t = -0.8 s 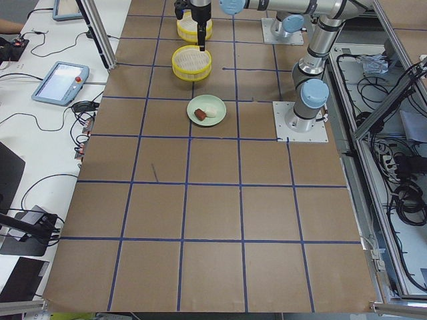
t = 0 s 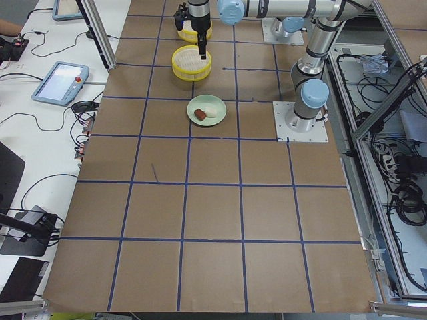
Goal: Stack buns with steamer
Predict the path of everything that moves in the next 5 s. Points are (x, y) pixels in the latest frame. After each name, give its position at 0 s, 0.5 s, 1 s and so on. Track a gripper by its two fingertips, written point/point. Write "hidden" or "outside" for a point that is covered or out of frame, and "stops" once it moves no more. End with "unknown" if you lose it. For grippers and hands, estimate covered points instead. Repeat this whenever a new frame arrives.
yellow steamer tier: (194, 27) (194, 27) (194, 27) (194, 27) (194, 27) (194, 27) (194, 27) (194, 27) (193, 21) (189, 19) (186, 25)
right gripper: (204, 59)/(203, 56) (205, 91)/(204, 87) (208, 116)/(207, 111) (207, 113)/(206, 108) (203, 99)/(202, 95) (194, 68)/(194, 64) (191, 56)/(191, 53) (191, 55)/(191, 51) (193, 80)/(193, 77) (193, 102)/(193, 97) (193, 112)/(193, 107)
left gripper: outside outside outside outside (189, 8)/(189, 5) (192, 12)/(192, 9) (194, 14)/(194, 11) (195, 15)/(195, 12) (194, 10)/(194, 7) (190, 9)/(190, 6) (189, 15)/(189, 12)

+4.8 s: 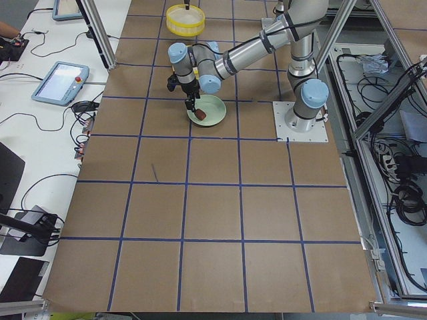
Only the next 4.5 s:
brown bun: (200, 115) (199, 112) (198, 109) (196, 93) hidden hidden hidden hidden hidden (197, 55)
yellow steamer tier: (185, 20) (187, 32) (189, 43) (191, 47) (191, 49) (191, 51) stops
right gripper: (192, 111)/(192, 107) (195, 112)/(195, 107) (197, 112)/(197, 108) (194, 97)/(194, 93) (193, 83)/(193, 79) (193, 68)/(193, 65) (192, 55)/(192, 52) (196, 52)/(195, 49) (199, 49)/(198, 46) (202, 46)/(202, 43)
left gripper: (187, 9)/(187, 7) (191, 22)/(191, 19) (194, 33)/(194, 31) (195, 36)/(195, 34) (195, 36)/(195, 34) (195, 36)/(195, 33) (194, 35)/(194, 33) outside outside outside

